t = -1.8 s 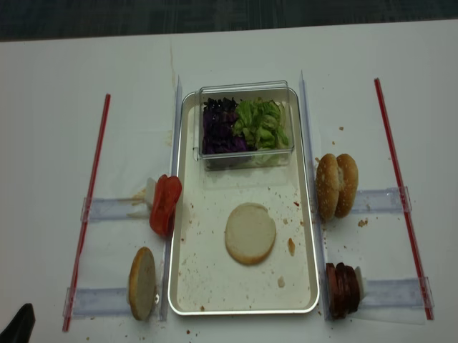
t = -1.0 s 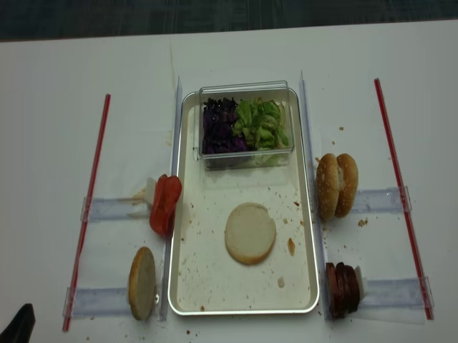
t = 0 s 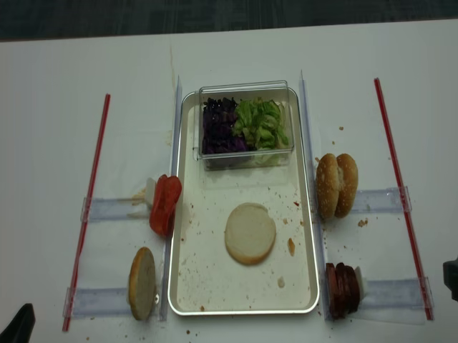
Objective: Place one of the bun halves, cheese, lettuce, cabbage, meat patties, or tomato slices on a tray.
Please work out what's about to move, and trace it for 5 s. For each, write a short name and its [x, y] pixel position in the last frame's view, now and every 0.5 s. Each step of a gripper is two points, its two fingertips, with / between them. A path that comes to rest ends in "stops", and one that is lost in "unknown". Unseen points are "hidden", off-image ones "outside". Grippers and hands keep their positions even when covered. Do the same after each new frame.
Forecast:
right gripper: outside outside [427, 295]/[457, 295] [422, 269]/[457, 268] [405, 193]/[453, 189] [385, 157]/[431, 153] [366, 120]/[410, 117] [305, 109]/[346, 95] [257, 120]/[297, 97] [243, 133]/[282, 109] [253, 133]/[266, 122]

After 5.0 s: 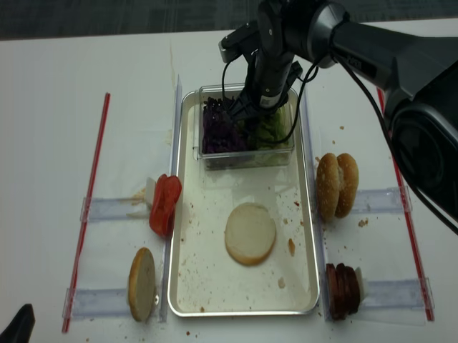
green lettuce piece: [257, 124] [259, 124] [259, 106] [272, 115] [287, 129] [302, 142] [292, 165] [275, 191] [258, 216] [253, 231] [251, 233]
right gripper: [253, 133]/[266, 122] [258, 127]/[263, 123] [256, 102]/[262, 98] [269, 108]/[274, 104] [283, 121]/[289, 117] [298, 133]/[304, 129] [287, 157]/[293, 153] [270, 183]/[276, 179] [253, 209]/[258, 205] [249, 228]/[255, 223] [248, 232]/[255, 227]

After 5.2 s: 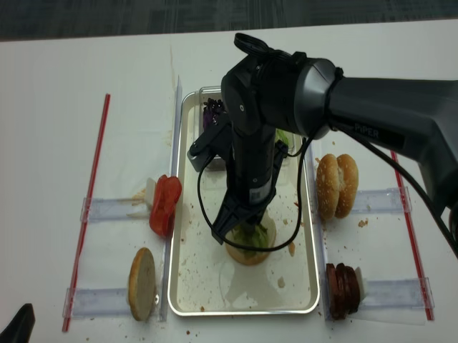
right gripper: [248, 233]/[255, 228] [239, 241]/[269, 215] [237, 222]/[276, 187] [247, 202]/[287, 164] [333, 122]/[377, 107] [383, 112]/[430, 104] [390, 122]/[436, 118] [405, 179]/[444, 176] [420, 236]/[452, 234] [431, 277]/[457, 277] outside

